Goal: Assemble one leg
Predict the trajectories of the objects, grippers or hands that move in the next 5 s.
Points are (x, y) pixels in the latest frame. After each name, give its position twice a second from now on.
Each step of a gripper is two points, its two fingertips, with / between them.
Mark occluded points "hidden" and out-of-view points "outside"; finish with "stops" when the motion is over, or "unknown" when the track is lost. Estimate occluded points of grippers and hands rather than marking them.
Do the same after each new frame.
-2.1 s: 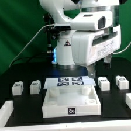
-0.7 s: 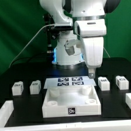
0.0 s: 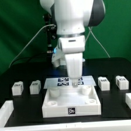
white square tabletop: (71, 101) (71, 101) (72, 102) (71, 103) (76, 104) (94, 108) (104, 110) stops
gripper: (74, 87)/(73, 80) (70, 96)/(70, 88) (70, 93)/(70, 91) (70, 92)/(70, 92) (71, 93)/(71, 92) (96, 99)/(96, 98) (99, 99)/(99, 99) (100, 102)/(98, 96) (100, 104)/(97, 95) (99, 103)/(97, 94) (106, 92)/(111, 85)

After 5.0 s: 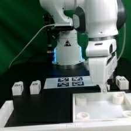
white table leg with tags: (122, 83) (122, 83) (122, 83) (122, 83) (122, 83) (122, 83) (122, 82) (122, 82) (123, 82) (124, 81) (124, 68)
gripper: (106, 92)/(111, 85) (116, 89)/(130, 83) (118, 87)/outside (121, 83)/outside (121, 82)/outside (119, 83)/outside (117, 83)/outside (118, 84)/(130, 82) (121, 83)/(128, 83) (121, 83)/(128, 83) (127, 71)/outside

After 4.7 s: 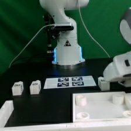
white table leg with tags: (125, 80) (123, 60) (120, 56) (121, 60) (122, 66) (123, 71) (123, 83) (125, 92) (128, 97) (130, 100) (130, 101)
gripper: (123, 82)/(130, 81) (119, 59)/(128, 58) (115, 53)/(125, 51) (116, 57)/(126, 55) (130, 56)/outside (120, 64)/(130, 63) (117, 81)/(129, 79) (119, 91)/(130, 89) (124, 91)/outside (124, 96)/outside (123, 97)/outside

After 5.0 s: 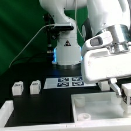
gripper: (123, 97)/outside (117, 98)/outside (117, 99)/outside (115, 92)/outside (117, 90)/outside (120, 98)/outside (124, 97)/outside (126, 95)/outside (127, 96)/outside outside outside

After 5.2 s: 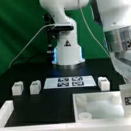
gripper: outside (118, 94)/outside (118, 97)/outside (126, 97)/outside (130, 96)/outside outside (128, 96)/outside (123, 99)/outside (119, 104)/outside (124, 102)/outside (125, 102)/outside

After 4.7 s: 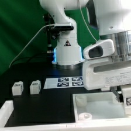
gripper: (124, 102)/outside (125, 102)/outside outside (127, 99)/outside (121, 99)/outside (120, 100)/outside (126, 100)/outside (128, 100)/outside outside (125, 96)/outside (115, 98)/outside

